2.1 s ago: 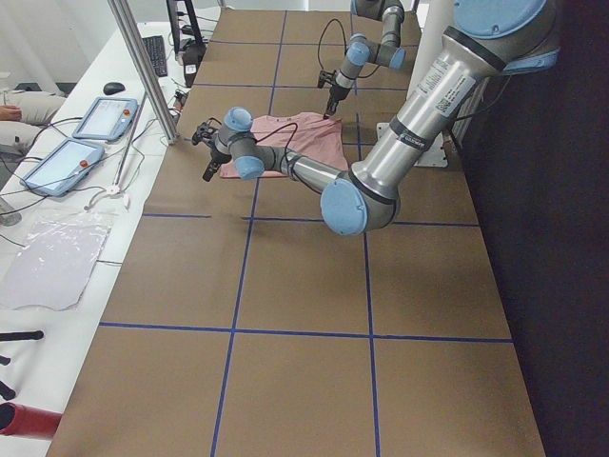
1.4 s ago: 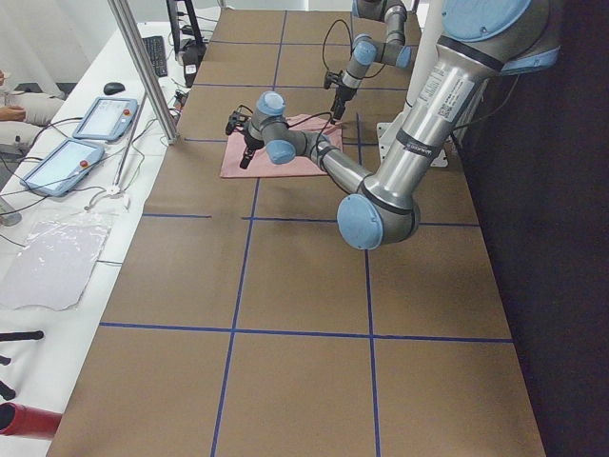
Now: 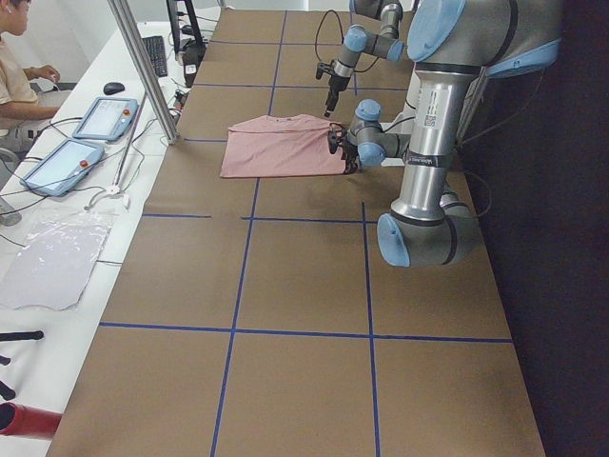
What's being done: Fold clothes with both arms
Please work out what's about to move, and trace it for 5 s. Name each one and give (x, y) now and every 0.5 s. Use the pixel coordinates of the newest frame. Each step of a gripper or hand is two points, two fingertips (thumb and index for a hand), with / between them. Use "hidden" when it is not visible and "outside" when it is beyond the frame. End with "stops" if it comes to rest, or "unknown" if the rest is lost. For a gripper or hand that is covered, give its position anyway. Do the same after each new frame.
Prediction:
person's hand: (54, 75)/(58, 81) (67, 78)/(71, 84) (68, 73)/(72, 79) (67, 67)/(72, 73) (63, 56)/(68, 61) (53, 37)/(59, 37) (44, 18)/(50, 13) (47, 18)/(53, 11) (56, 23)/(62, 16) (67, 28)/(72, 22) (65, 28)/(69, 22)
robot's right gripper: (327, 117)/(328, 107) (327, 117)/(328, 107) (327, 117)/(328, 106) (327, 117)/(328, 106) (327, 117)/(328, 107) (327, 117)/(328, 107) (327, 117)/(328, 107) (327, 119)/(329, 109) (330, 126)/(333, 119) (334, 128)/(336, 121) (334, 129)/(336, 123)

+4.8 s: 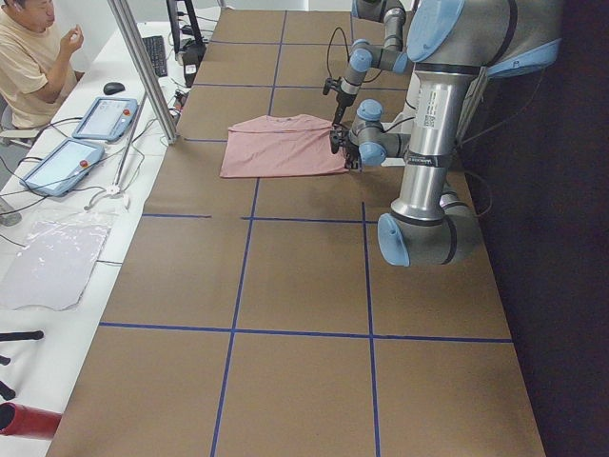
pink shirt: (284, 148) (284, 148) (285, 147) (291, 145) (297, 144) (299, 147) (300, 149) (297, 149) stops
person's hand: (72, 31)/(78, 26) (55, 25)/(59, 18) (45, 20)/(48, 13) (50, 19)/(54, 13) (55, 18)/(60, 14) (57, 22)/(63, 17) (60, 26)/(65, 21) (74, 48)/(81, 43) (72, 47)/(79, 41) (61, 35)/(68, 28) (51, 24)/(57, 15)
robot's left gripper: (347, 167)/(347, 167) (347, 167)/(347, 167) (347, 167)/(347, 167) (350, 155)/(350, 155) (363, 129)/(363, 129) (359, 122)/(359, 122) (320, 140)/(320, 140) (281, 154)/(281, 153) (252, 172)/(257, 161) (248, 169)/(259, 152) (229, 187)/(249, 173)
robot's right gripper: (334, 129)/(336, 122) (335, 128)/(336, 125) (334, 129)/(335, 128) (334, 122)/(334, 122) (342, 98)/(342, 98) (342, 93)/(342, 93) (310, 104)/(310, 103) (280, 111)/(281, 110) (251, 118)/(256, 109) (247, 92)/(252, 80) (263, 32)/(262, 21)

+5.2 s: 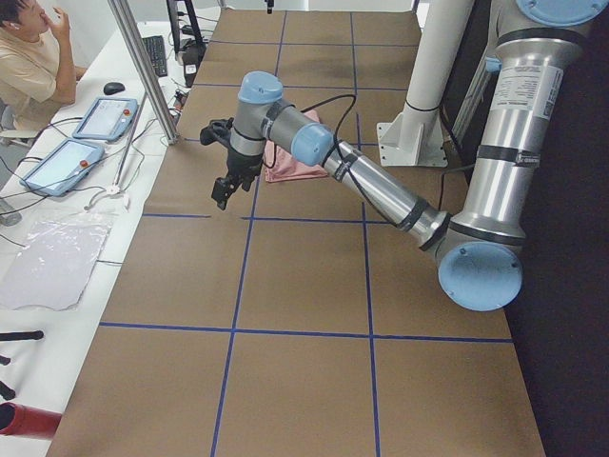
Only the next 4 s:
person's hand: (47, 19)/(53, 10) (43, 21)/(47, 13) (39, 23)/(42, 17) (40, 22)/(41, 17) (42, 22)/(40, 16) (41, 23)/(41, 17) (38, 25)/(43, 20) stops
robot's left gripper: (223, 213)/(245, 195) (243, 300)/(259, 272) (284, 354)/(293, 319) (285, 341)/(294, 307) (274, 336)/(286, 303) stops
robot's right gripper: (272, 15)/(270, 4) (299, 5)/outside (310, 9)/(312, 0) stops

